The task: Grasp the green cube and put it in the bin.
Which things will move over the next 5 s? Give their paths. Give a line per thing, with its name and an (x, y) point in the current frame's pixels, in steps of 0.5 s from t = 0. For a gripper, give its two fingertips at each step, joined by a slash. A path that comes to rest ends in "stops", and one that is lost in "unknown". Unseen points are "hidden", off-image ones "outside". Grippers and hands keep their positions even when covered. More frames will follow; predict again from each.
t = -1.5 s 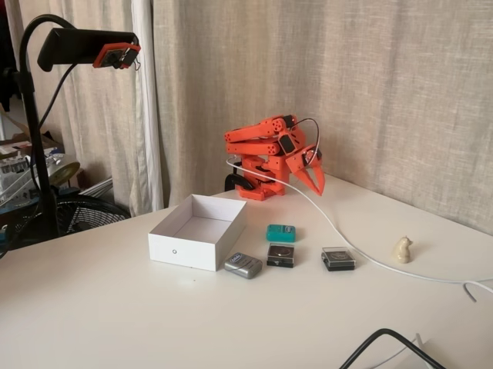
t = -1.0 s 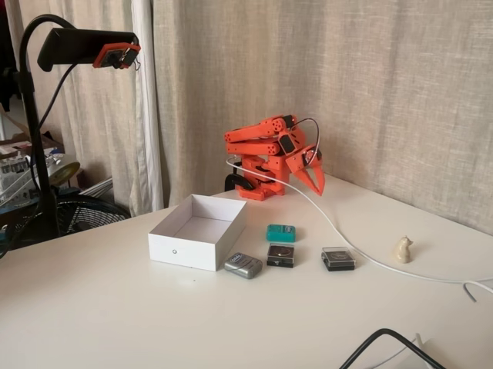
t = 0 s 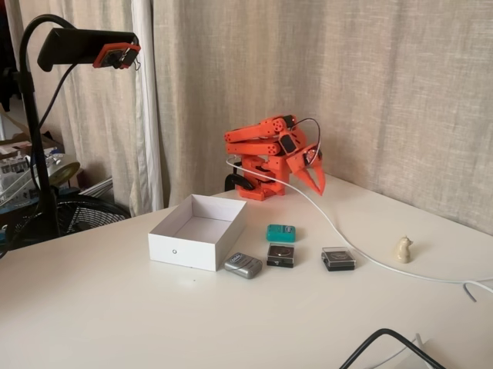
green dental floss case: (281, 233) (281, 233) (281, 233) (281, 233) (281, 233) (281, 233) (281, 233) (281, 234) (281, 234) (256, 237) (226, 240)
gripper: (322, 194)/(322, 194) (334, 182)/(346, 175) (315, 188)/(341, 196) (278, 210)/(282, 229) (274, 224)/(275, 247) (284, 222)/(292, 245) (280, 226)/(283, 251) (278, 231)/(281, 249) (279, 234)/(281, 243) (281, 235)/(283, 243) (263, 219)/(263, 222)

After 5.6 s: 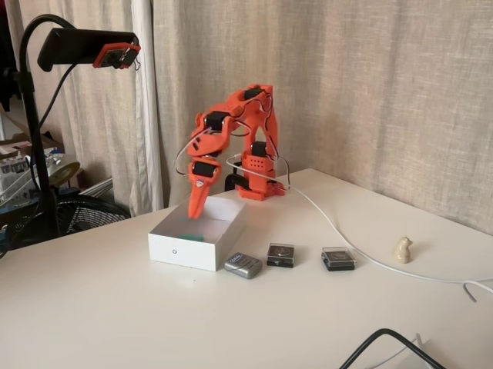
gripper: (198, 220)/(191, 222) (246, 217)/(256, 212) (357, 166)/(383, 142) (336, 183)/(358, 163) (320, 194)/(331, 188) (314, 196)/(325, 191) stops

